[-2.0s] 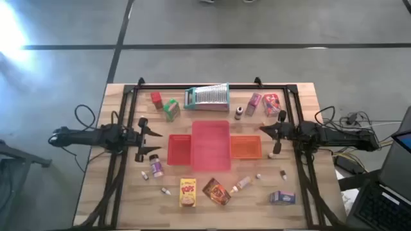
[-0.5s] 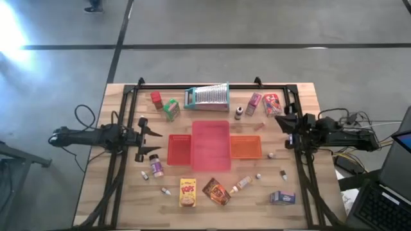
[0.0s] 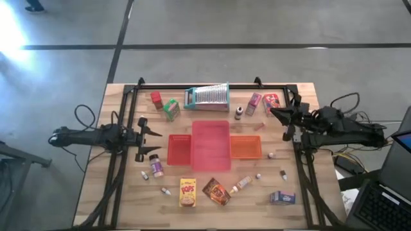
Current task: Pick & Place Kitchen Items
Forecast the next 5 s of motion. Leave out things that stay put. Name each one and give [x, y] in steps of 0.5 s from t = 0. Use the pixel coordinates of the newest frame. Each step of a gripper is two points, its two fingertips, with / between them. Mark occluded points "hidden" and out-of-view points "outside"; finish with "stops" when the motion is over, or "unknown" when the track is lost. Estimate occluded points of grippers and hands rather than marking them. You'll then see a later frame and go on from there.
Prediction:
robot's left gripper: [164, 138]/[163, 149] [164, 137]/[162, 147] [163, 137]/[161, 146] [163, 137]/[161, 146] [163, 131]/[161, 140] [162, 126]/[162, 134] stops
robot's right gripper: [268, 110]/[268, 110] [262, 106]/[267, 99] [258, 103]/[267, 95] [276, 116]/[280, 107] [269, 126]/[269, 119] [268, 128]/[267, 123] [265, 127]/[264, 124] [263, 126]/[262, 123] [261, 128]/[259, 123] [258, 130]/[256, 125] [257, 131]/[256, 128]

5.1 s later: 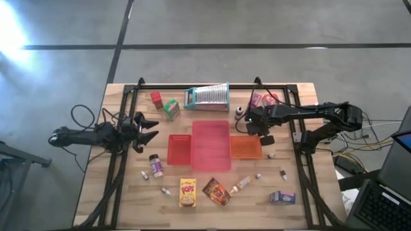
small pink bottle: hidden hidden hidden hidden hidden [243, 130] [244, 137] [245, 144] [251, 146] [245, 142] [235, 136]
robot's right gripper: [257, 131]/[256, 128] [257, 131]/[255, 126] [256, 130]/[255, 126] [256, 128]/[255, 125] [251, 125]/[251, 122] [230, 135]/[230, 132] [230, 141]/[229, 138] [242, 147]/[242, 145] [250, 149]/[250, 147] [241, 144]/[241, 142] [235, 137]/[234, 134]

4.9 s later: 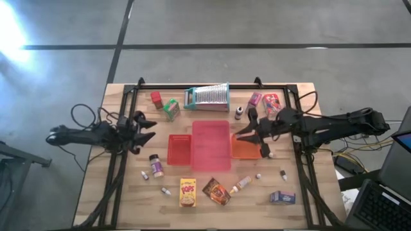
small pink bottle: [238, 136] [222, 136] [202, 139] [193, 141] [191, 142] [192, 141] [193, 139] stops
robot's left gripper: [161, 126]/[160, 136] [169, 127]/[166, 131] [179, 138]/[177, 137] [184, 138]/[183, 137] [189, 140]/[188, 139] [197, 139]/[197, 139] [196, 143]/[196, 143] [196, 144]/[196, 144] [196, 143]/[196, 143] [196, 137]/[196, 137] [196, 137]/[195, 140]
robot's right gripper: [236, 138]/[235, 135] [218, 142]/[217, 139] [201, 149]/[199, 147] [191, 151]/[190, 150] [191, 153]/[189, 151] [191, 152]/[189, 150] [191, 148]/[190, 146] [192, 146]/[190, 144] [192, 146]/[191, 144] [204, 154]/[201, 149] [218, 154]/[215, 146]

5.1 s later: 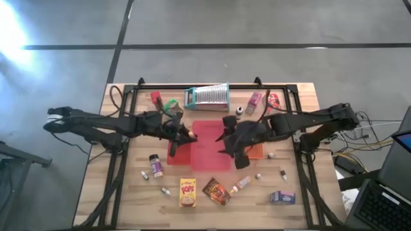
small pink bottle: [192, 137] [204, 140] [211, 141] [213, 136] [213, 138] [213, 138] [213, 137] [213, 137] [215, 137] [220, 137] [228, 137]
robot's left gripper: [197, 137]/[197, 141] [209, 140]/[209, 143] [215, 139]/[215, 143] [216, 132]/[217, 136] [216, 136]/[217, 140] [217, 136]/[218, 140] [217, 136]/[218, 140] [218, 136]/[218, 139] [217, 136]/[218, 139] [210, 130]/[212, 137] [196, 122]/[200, 131]
robot's right gripper: [219, 150]/[216, 141] [213, 143]/[211, 136] [213, 145]/[212, 136] [213, 143]/[212, 137] [213, 143]/[212, 136] [211, 141]/[211, 136] [212, 138]/[211, 132] [212, 138]/[211, 132] [212, 136]/[212, 134] [218, 138]/[218, 135] [229, 141]/[229, 138]

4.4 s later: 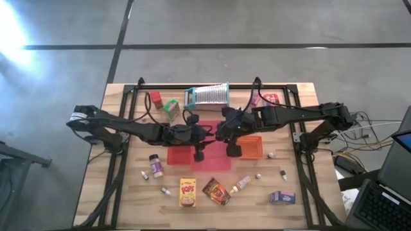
small pink bottle: [218, 137] [227, 137] [236, 137] [238, 139] [241, 141] [238, 144] [237, 142] stops
robot's left gripper: [213, 134]/[214, 140] [198, 124]/[201, 133] [195, 119]/[199, 127] stops
robot's right gripper: [216, 137]/[216, 135] [227, 140]/[227, 138] [233, 138]/[233, 137] [236, 141]/[237, 139] [238, 141]/[239, 139] [234, 145]/[235, 143] [233, 141]/[233, 140] [233, 139]/[234, 137] [233, 141]/[233, 138] [232, 142]/[234, 136] [231, 134]/[232, 126]

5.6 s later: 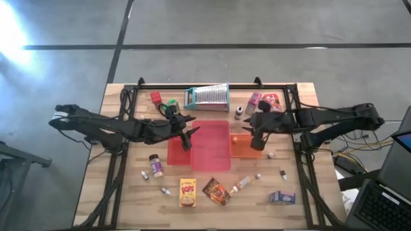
robot's left gripper: [195, 118]/[199, 127] [195, 118]/[199, 127] [192, 120]/[197, 129] [186, 114]/[191, 122] [167, 100]/[174, 105] [163, 101]/[172, 108] [163, 105]/[171, 112] [163, 106]/[171, 113] [166, 108]/[173, 114] [167, 109]/[172, 113] [175, 103]/[179, 108]
robot's right gripper: [243, 127]/[244, 122] [248, 121]/[249, 118] [249, 111]/[251, 107] [249, 119]/[251, 114] [243, 117]/[244, 114] stops

